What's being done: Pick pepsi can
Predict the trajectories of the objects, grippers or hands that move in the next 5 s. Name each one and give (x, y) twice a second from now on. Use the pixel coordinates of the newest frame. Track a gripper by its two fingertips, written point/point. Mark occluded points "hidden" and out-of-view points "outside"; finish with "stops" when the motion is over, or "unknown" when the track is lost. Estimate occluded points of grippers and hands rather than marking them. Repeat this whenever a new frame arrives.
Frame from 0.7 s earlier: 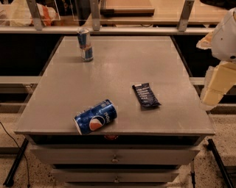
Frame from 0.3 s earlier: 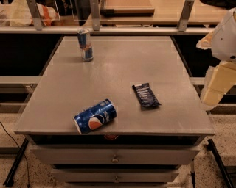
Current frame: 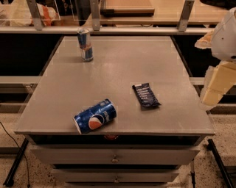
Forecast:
robot gripper: (195, 46)/(205, 109) (170, 46)/(193, 112) (144, 52)/(181, 120) (123, 57)/(170, 125) (116, 55)/(163, 124) (95, 63)/(143, 125) (80, 75)/(127, 130) (76, 87)/(121, 136) (79, 93)/(117, 135) (85, 97)/(113, 129) (91, 101)/(108, 120)

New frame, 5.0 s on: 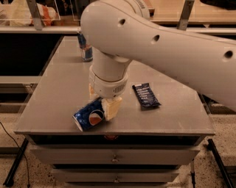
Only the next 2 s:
blue Pepsi can: (94, 113) (94, 103) (95, 93) (96, 84) (96, 80)
robot gripper: (91, 101)/(108, 120) (93, 90)/(110, 110) (94, 79)/(112, 100) (95, 70)/(113, 91) (95, 66)/(113, 88)

